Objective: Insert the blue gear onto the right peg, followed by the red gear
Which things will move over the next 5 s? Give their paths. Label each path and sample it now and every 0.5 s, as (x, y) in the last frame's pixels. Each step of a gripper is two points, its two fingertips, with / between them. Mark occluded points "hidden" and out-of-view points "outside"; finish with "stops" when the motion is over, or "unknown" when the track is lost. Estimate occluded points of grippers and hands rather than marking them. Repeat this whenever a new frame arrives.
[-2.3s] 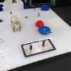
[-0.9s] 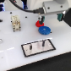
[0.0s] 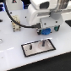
blue gear: (45, 30) (45, 30) (45, 30) (47, 29) (49, 27) (49, 28) (48, 32) (45, 38) (44, 40) stops
gripper: (36, 36)/(53, 34) (34, 33)/(50, 31) (33, 33)/(49, 31) (36, 33)/(46, 32) (38, 28)/(50, 27) (39, 27)/(52, 26) (34, 33)/(50, 32) (32, 40)/(47, 38) (29, 43)/(45, 41) (30, 41)/(46, 39) (30, 42)/(45, 41)

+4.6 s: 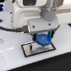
blue gear: (44, 40) (44, 40) (43, 40) (44, 40) (44, 40) (44, 41) (44, 44) (43, 45) stops
gripper: (30, 42)/(45, 40) (30, 42)/(45, 41) (30, 42)/(45, 40) (30, 42)/(45, 41) (31, 42)/(46, 40) (31, 43)/(46, 41) (30, 47)/(45, 45) (30, 47)/(46, 45) (30, 34)/(53, 32) (29, 25)/(49, 24) (27, 21)/(45, 19)

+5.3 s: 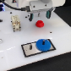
red gear: (40, 24) (40, 24) (40, 24) (40, 24) (40, 24) (40, 23) (41, 23) (43, 24) (44, 25) (46, 32) (46, 38)
gripper: (27, 21)/(44, 19) (28, 24)/(44, 22) (28, 27)/(43, 26) (28, 29)/(43, 28) (28, 29)/(44, 28) (33, 29)/(40, 28) (35, 25)/(42, 24) (36, 24)/(44, 23) (35, 29)/(45, 28) (38, 36)/(49, 35) (37, 44)/(48, 43)

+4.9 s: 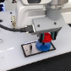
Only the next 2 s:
red gear: (47, 38) (45, 41) (44, 43) stops
gripper: (38, 43)/(49, 41) (35, 47)/(45, 45) (34, 50)/(45, 48) (34, 50)/(45, 49) (31, 42)/(54, 39)

